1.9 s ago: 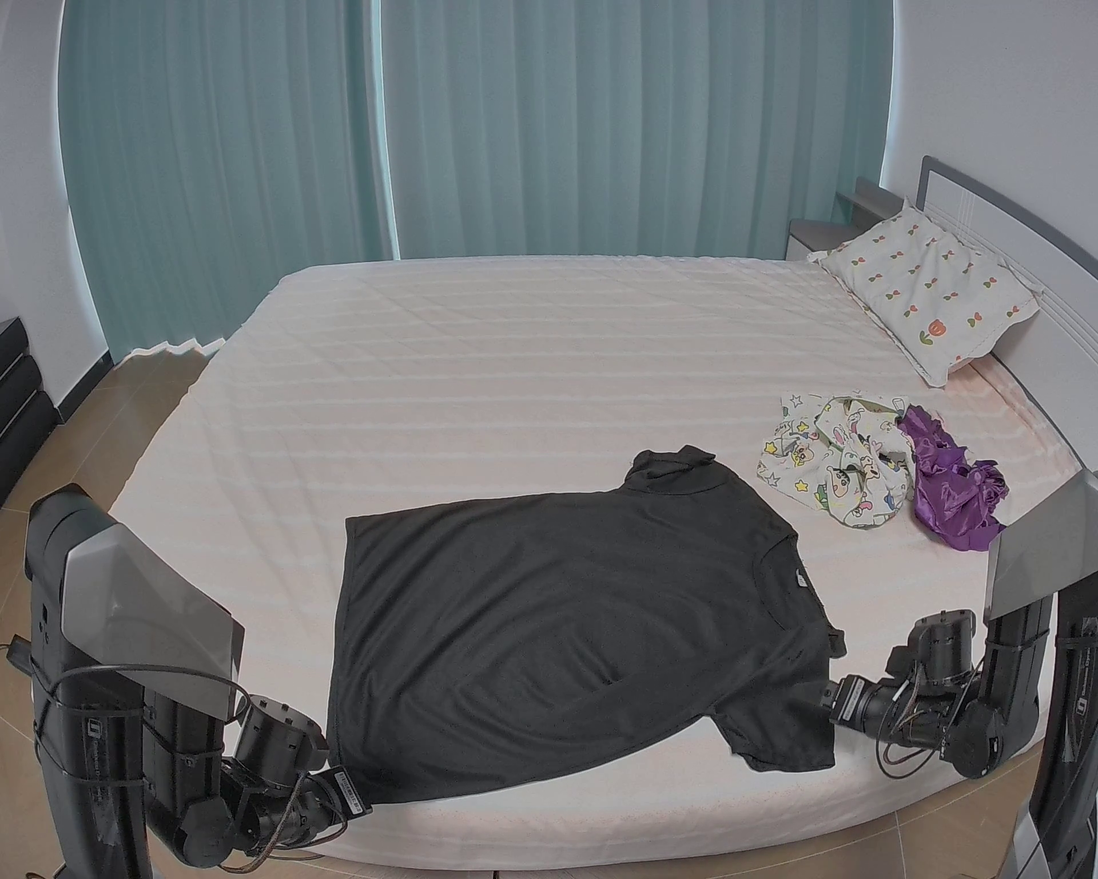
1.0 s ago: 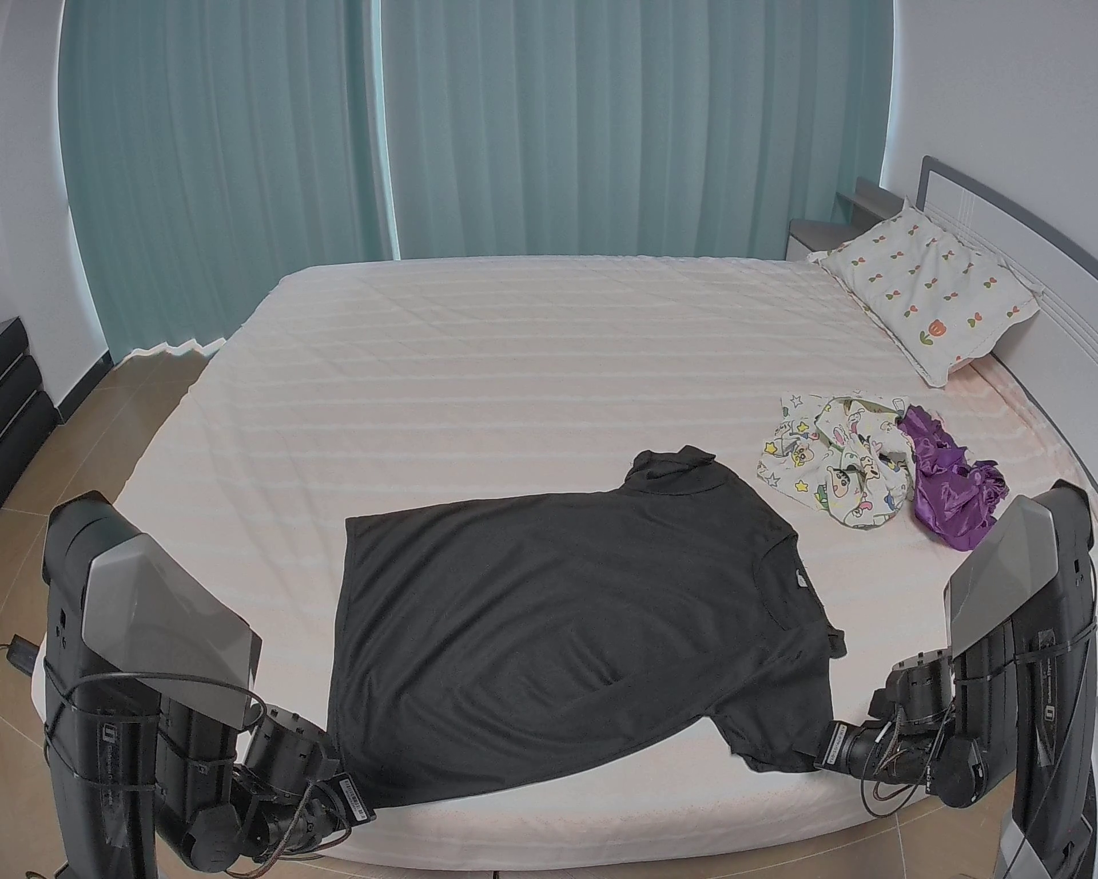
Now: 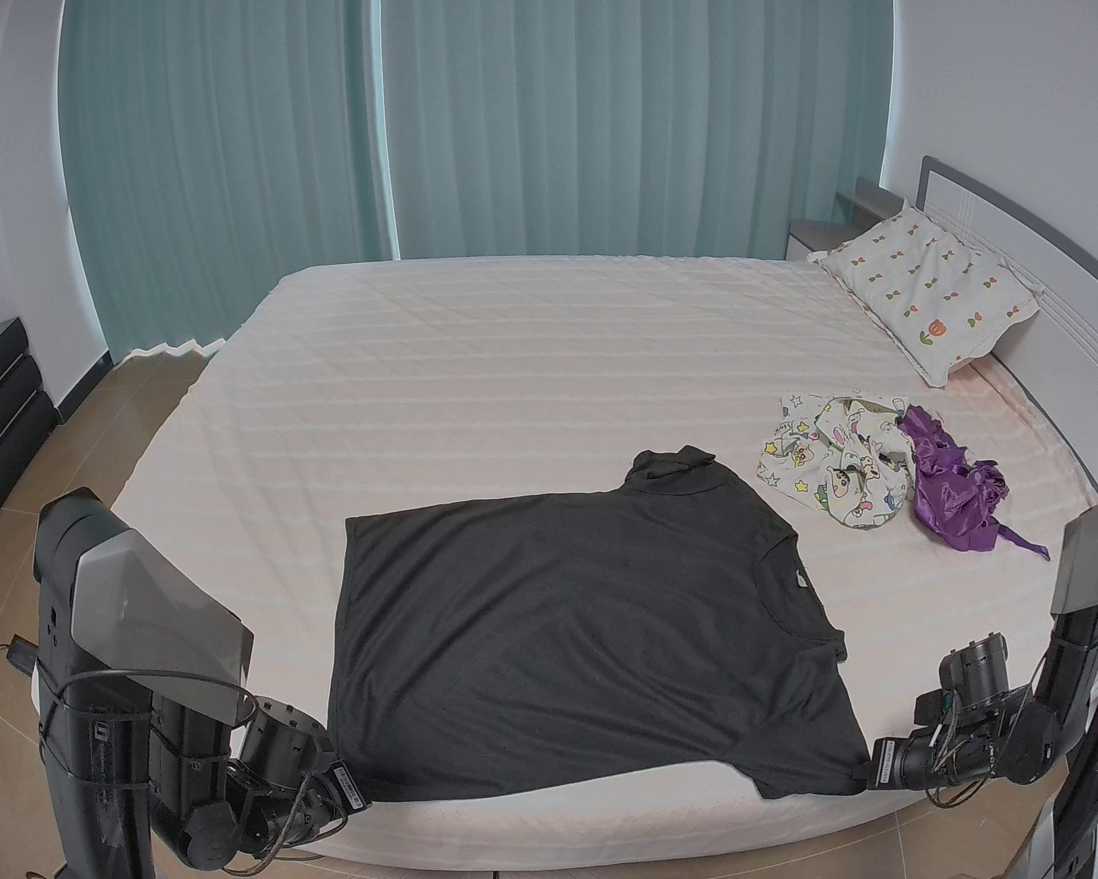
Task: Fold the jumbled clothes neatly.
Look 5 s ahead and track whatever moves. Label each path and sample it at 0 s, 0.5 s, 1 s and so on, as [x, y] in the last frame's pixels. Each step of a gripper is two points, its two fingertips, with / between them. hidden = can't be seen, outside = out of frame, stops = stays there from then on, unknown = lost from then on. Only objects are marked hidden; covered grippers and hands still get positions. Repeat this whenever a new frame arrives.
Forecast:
black T-shirt: [587, 635] [592, 646] [590, 663] [589, 663] [588, 657] [587, 632] stops
robot's left gripper: [344, 786]/[348, 785] [329, 815]/[334, 814] [325, 847]/[330, 847] [335, 873]/[341, 873] [337, 799]/[342, 799] [320, 721]/[324, 718] [323, 703]/[327, 701] [329, 683]/[333, 681] [334, 680]/[340, 675] [301, 700]/[357, 655] [302, 713]/[358, 667]
robot's right gripper: [856, 772]/[860, 772] [877, 783]/[881, 782] [895, 799]/[899, 798] [903, 796]/[907, 794] [901, 714]/[905, 713] [893, 626]/[897, 626] [868, 593]/[872, 593] [830, 568]/[834, 569] [809, 572]/[813, 573] [810, 588]/[813, 589] [801, 660]/[856, 668]

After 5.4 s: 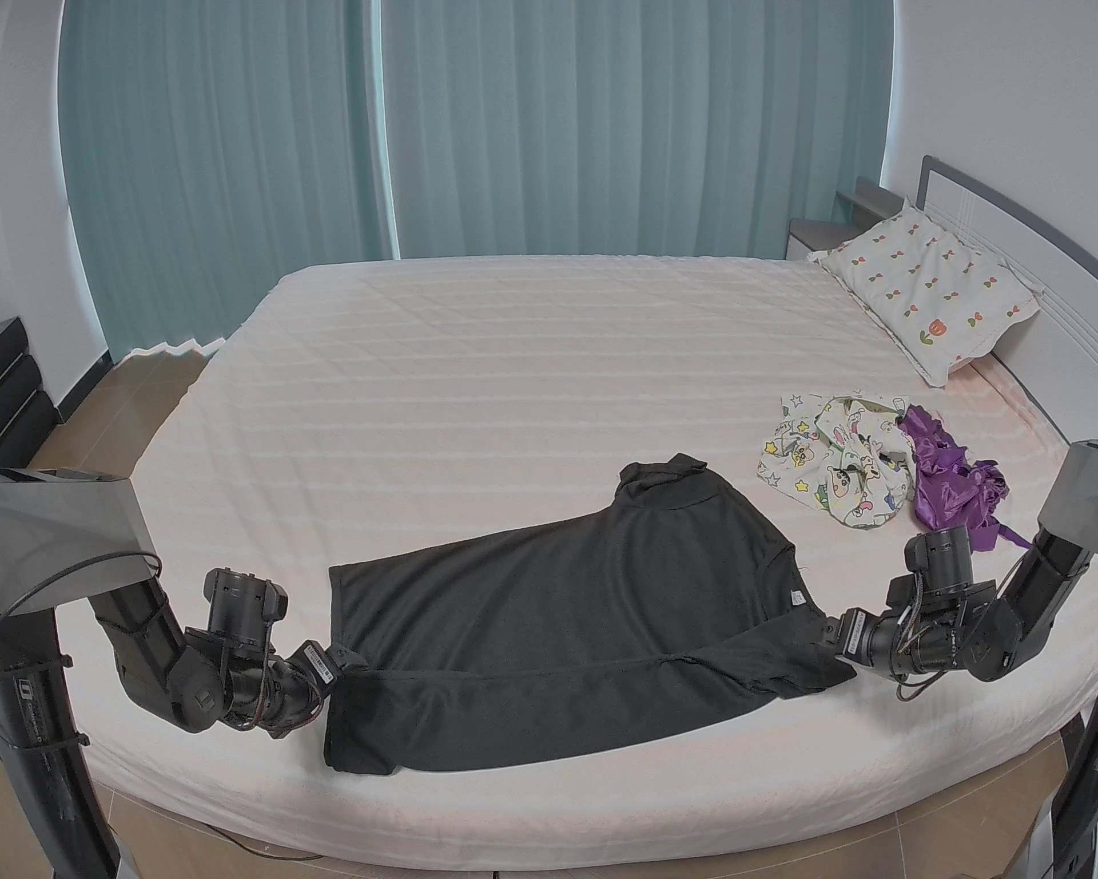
black T-shirt: [583, 625] [583, 625] [583, 625] [583, 624] [582, 609] [581, 595] stops
robot's left gripper: [312, 714]/[364, 666] [311, 713]/[360, 661] [311, 712]/[360, 661] [311, 713]/[360, 661] [311, 709]/[360, 657] [313, 684]/[357, 630] [312, 697]/[354, 644] stops
robot's right gripper: [799, 636]/[855, 660] [788, 616]/[833, 651] [743, 650]/[797, 684] [741, 644]/[791, 685] [751, 633]/[798, 678] [753, 618]/[799, 664] [746, 604]/[785, 661] [758, 610]/[791, 656] [788, 634]/[790, 637] [795, 606]/[815, 635] [790, 586]/[824, 641]

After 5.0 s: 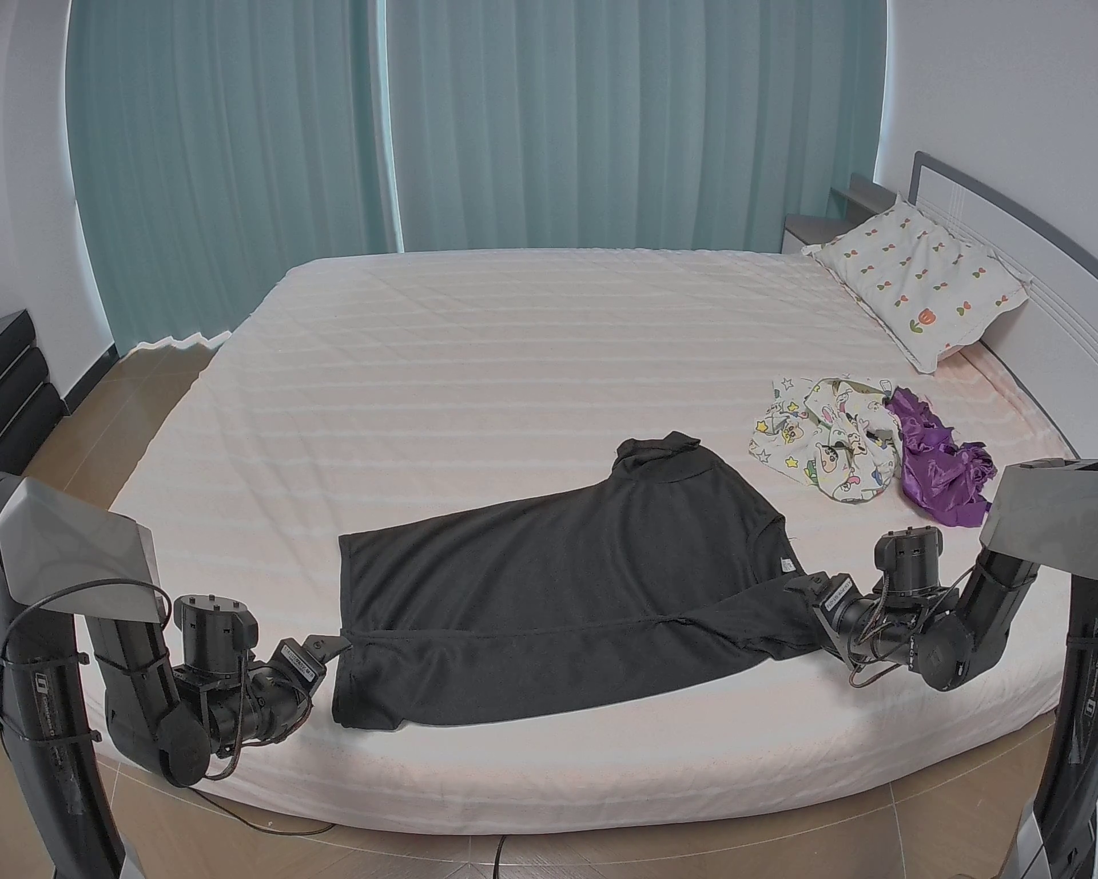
robot's right gripper: [790, 586]/[824, 641] [784, 597]/[820, 648] [806, 624]/[808, 627] [803, 597]/[805, 600] [810, 585]/[812, 589] [807, 591]/[841, 639] [786, 579]/[826, 626] [766, 581]/[808, 620] [796, 582]/[798, 584] [798, 574]/[800, 576] [788, 563]/[819, 604]

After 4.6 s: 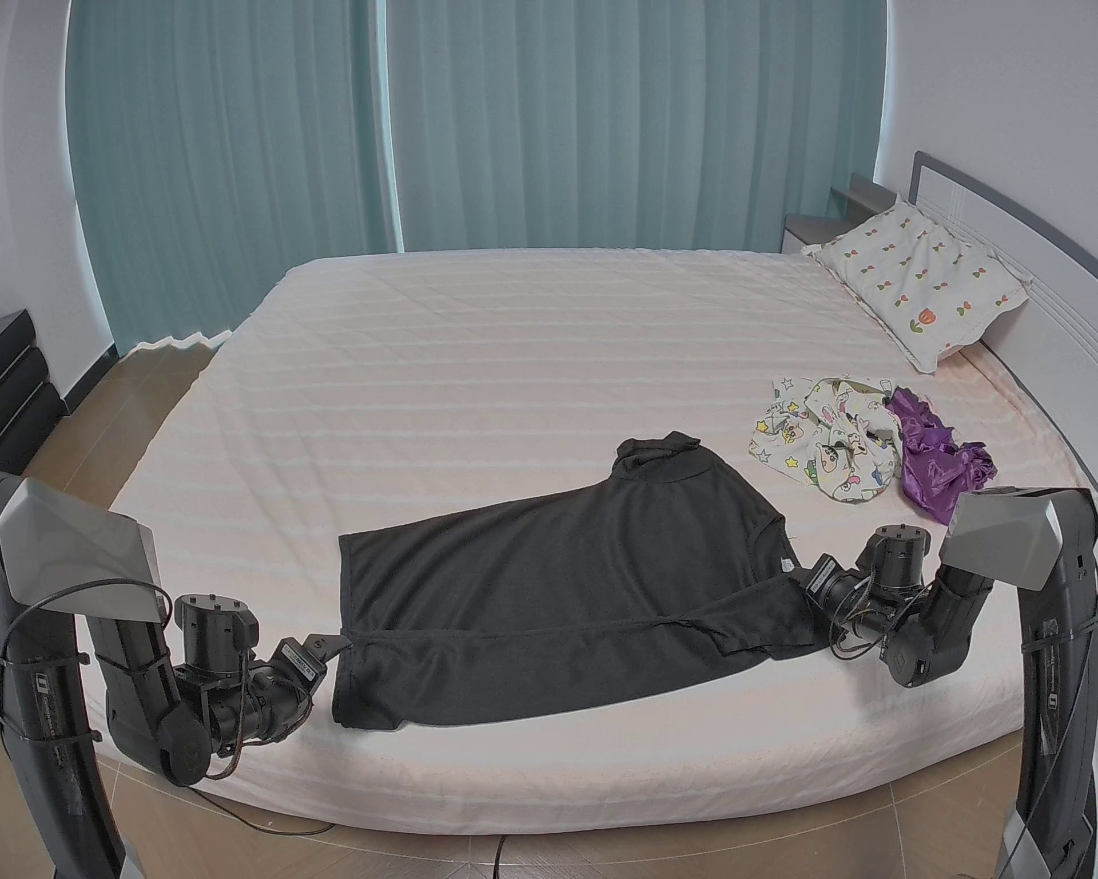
robot's right gripper: [795, 571]/[802, 578] [790, 572]/[820, 613] [784, 598]/[818, 633] [796, 638]/[798, 640] [813, 639]/[816, 640] [784, 610]/[824, 639] [783, 582]/[815, 622] [777, 591]/[811, 628] [795, 628]/[797, 630] [824, 621]/[826, 623] [814, 622]/[832, 638]

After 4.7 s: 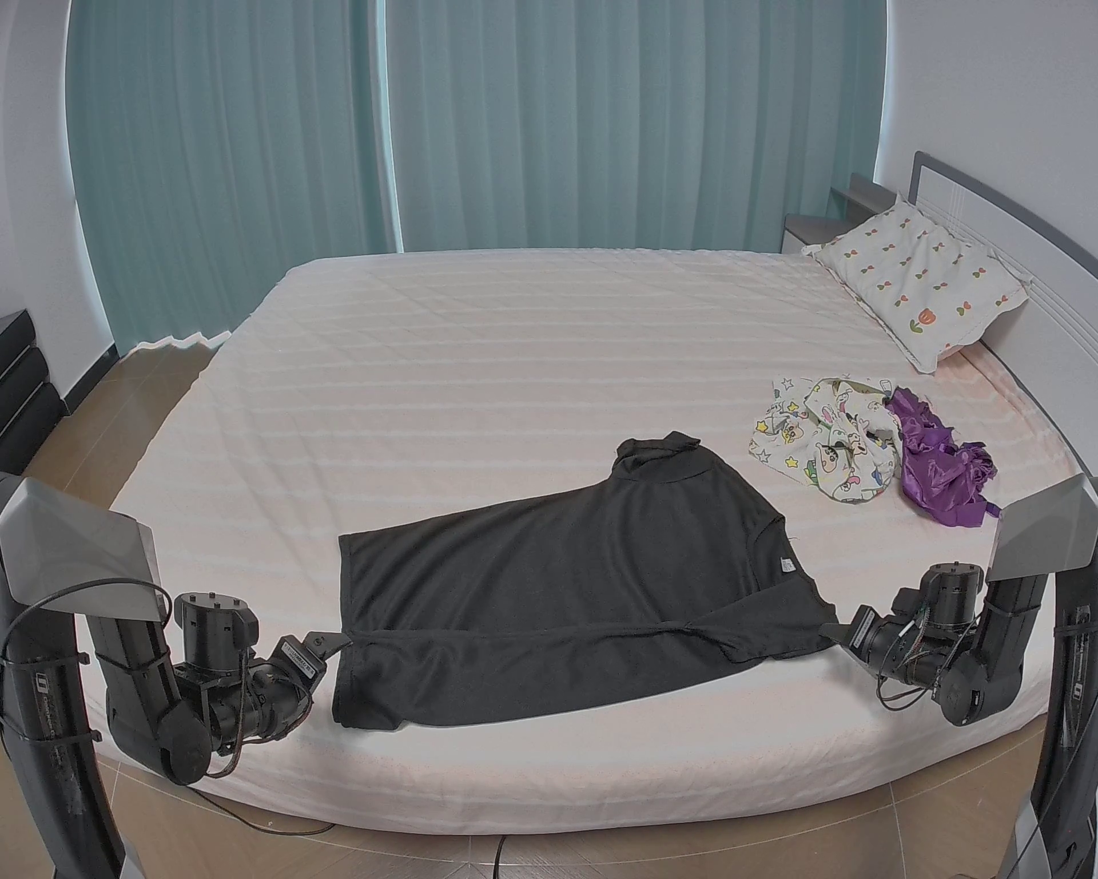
black T-shirt: [580, 587] [581, 599] [583, 611] [584, 623] [585, 635] stops
robot's left gripper: [309, 699]/[346, 641] [305, 698]/[342, 640] [306, 698]/[343, 640] [305, 710]/[357, 670] [307, 765]/[373, 745] [334, 765]/[339, 764] [328, 779]/[335, 778] [282, 741]/[347, 719] [321, 684]/[380, 658] [331, 698]/[376, 680] [345, 695]/[349, 694]
robot's right gripper: [825, 627]/[826, 629] [810, 605]/[843, 638] [828, 562]/[852, 607] [827, 561]/[851, 606] [826, 562]/[850, 606] [825, 563]/[850, 608] [825, 566]/[850, 609] [824, 566]/[850, 610] [818, 571]/[844, 614] [815, 577]/[843, 618] [819, 592]/[853, 623]

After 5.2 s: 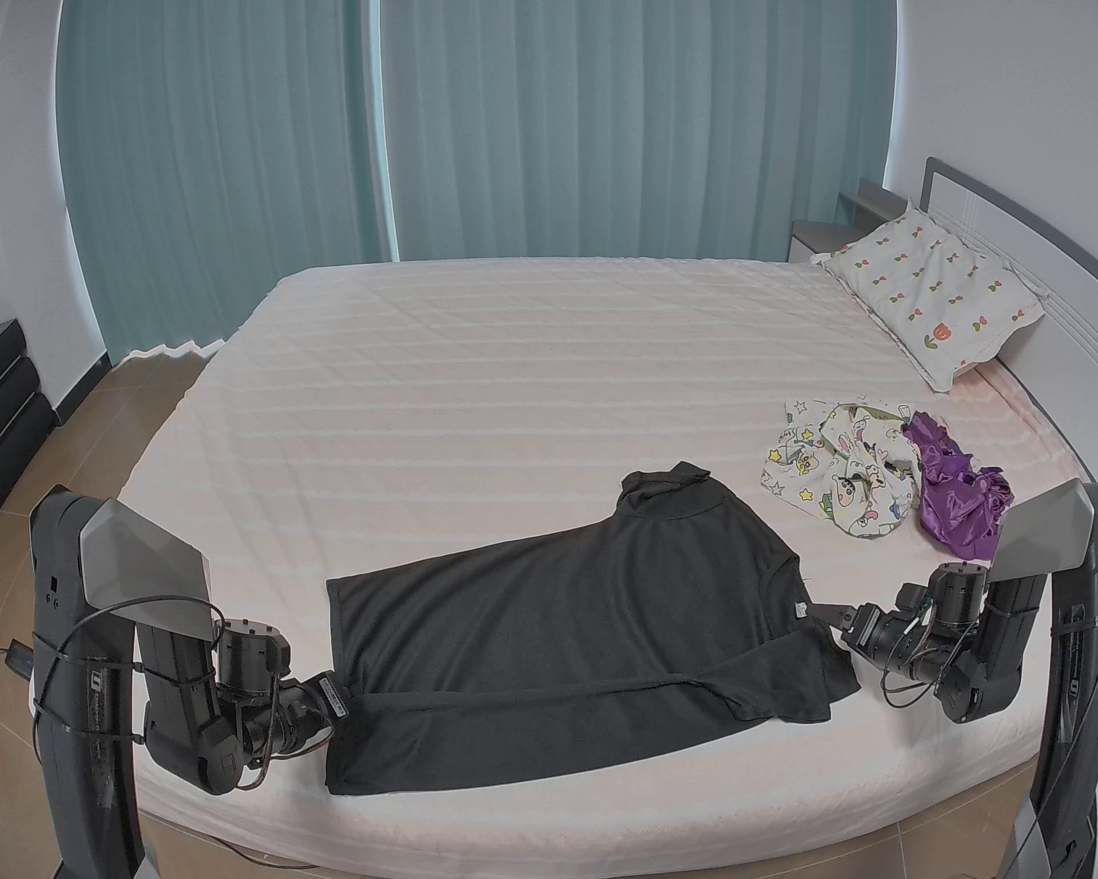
black T-shirt: [585, 639] [585, 639] [585, 639] [585, 638] [585, 637] [584, 637] [583, 637] [583, 637] [585, 668] [568, 673] [561, 675]
robot's left gripper: [343, 695]/[346, 693] [342, 694]/[346, 692] [342, 693]/[346, 691] [337, 691]/[340, 689] [337, 691]/[340, 689] [337, 691]/[340, 689] [310, 703]/[366, 670] [291, 673]/[338, 632] [286, 666]/[332, 623] [294, 672]/[343, 631] [277, 640]/[327, 605]
robot's right gripper: [811, 607]/[845, 634] [798, 623]/[832, 641] [810, 637]/[817, 641] [819, 624]/[821, 625] [816, 614]/[818, 615] [814, 610]/[816, 611] [802, 593]/[834, 619] [824, 570]/[851, 605] stops

